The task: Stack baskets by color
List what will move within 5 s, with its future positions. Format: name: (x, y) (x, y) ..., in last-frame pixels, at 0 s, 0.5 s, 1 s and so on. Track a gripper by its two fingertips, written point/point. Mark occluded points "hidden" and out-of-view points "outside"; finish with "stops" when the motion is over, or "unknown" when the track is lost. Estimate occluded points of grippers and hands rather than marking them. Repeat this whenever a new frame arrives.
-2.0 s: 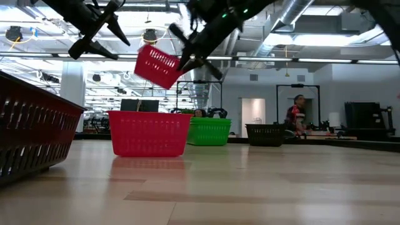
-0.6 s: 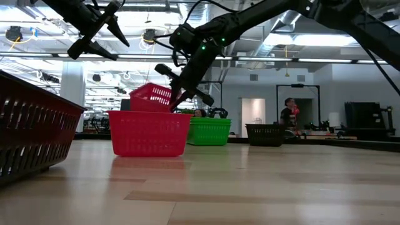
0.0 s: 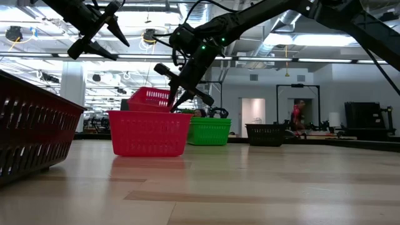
red plastic basket: (151, 104) hidden hidden hidden hidden hidden hidden hidden (151, 131) stops
red plastic basket: (149, 133) (149, 133) (149, 133) (149, 133) (149, 133) (150, 133) (154, 113) (159, 88) (162, 70) (157, 82) (153, 93)
robot's right gripper: (167, 107)/(171, 110) (165, 106)/(173, 111) (165, 104)/(175, 111) (173, 88)/(185, 97) (185, 88)/(202, 96) (175, 124)/(196, 129) (187, 132)/(189, 132) (183, 85)/(183, 86) (172, 73)/(172, 74) (176, 79)/(176, 80) (168, 99)/(169, 99)

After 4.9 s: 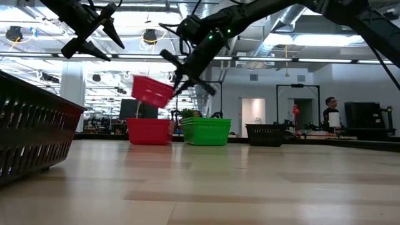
red plastic basket: (153, 91) (151, 99) (151, 109) (153, 112) (156, 116) (155, 123) (154, 128) stops
robot's right gripper: (170, 96)/(171, 96) (168, 103)/(170, 105) (168, 102)/(173, 106) (165, 100)/(176, 108) (168, 100)/(179, 107) (169, 106)/(173, 109) (149, 84)/(154, 90) (125, 75)/(148, 91) (95, 61)/(129, 88) (90, 74)/(127, 103) (64, 103)/(105, 132)

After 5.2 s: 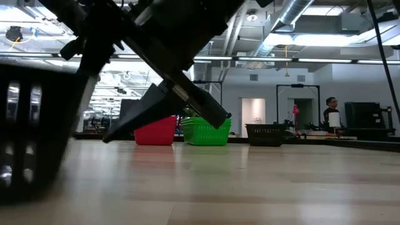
black plastic basket: (26, 130) (62, 124) (204, 52) (259, 86) (264, 111) (264, 125) (254, 131) (248, 133) stops
black plastic basket: (266, 135) (266, 135) (266, 135) (266, 135) (266, 135) (264, 135) (254, 135) (248, 135) stops
robot's left gripper: (110, 62)/(123, 50) (110, 62)/(123, 51) (110, 62)/(123, 50) (110, 62)/(123, 50) (110, 62)/(122, 51) (108, 63)/(121, 52) (106, 64)/(120, 54) (106, 64)/(119, 55) (106, 67)/(119, 56) (136, 32)/(140, 19) (115, 50)/(117, 36)
robot's right gripper: (71, 108)/(110, 135) (108, 129)/(111, 131) (215, 60)/(216, 60) (273, 85)/(274, 85) (277, 110)/(278, 110) (278, 125)/(281, 126) (260, 121)/(265, 123) (256, 107)/(270, 113) (261, 45)/(269, 58) outside/(267, 11) (288, 25)/(283, 41)

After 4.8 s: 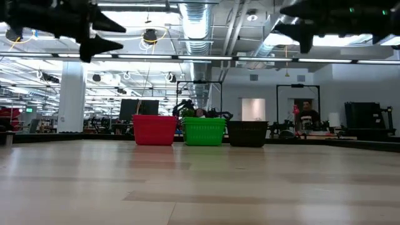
robot's left gripper: (125, 46)/(127, 32) (109, 61)/(111, 46) (111, 76)/(113, 61) (111, 76)/(113, 61) (112, 74)/(113, 58) (112, 73)/(113, 57) (112, 72)/(113, 57) (113, 66)/(109, 52) (110, 51)/(99, 35) (111, 56)/(100, 44) (112, 62)/(105, 49)
robot's right gripper: (278, 9)/(273, 26) (293, 55)/(291, 71) (294, 60)/(292, 76) (299, 91)/(300, 105) (313, 4)/(300, 30) outside (329, 15)/(316, 35) (322, 47)/(311, 64) (317, 52)/(308, 68) (316, 58)/(307, 73) (316, 58)/(307, 74)

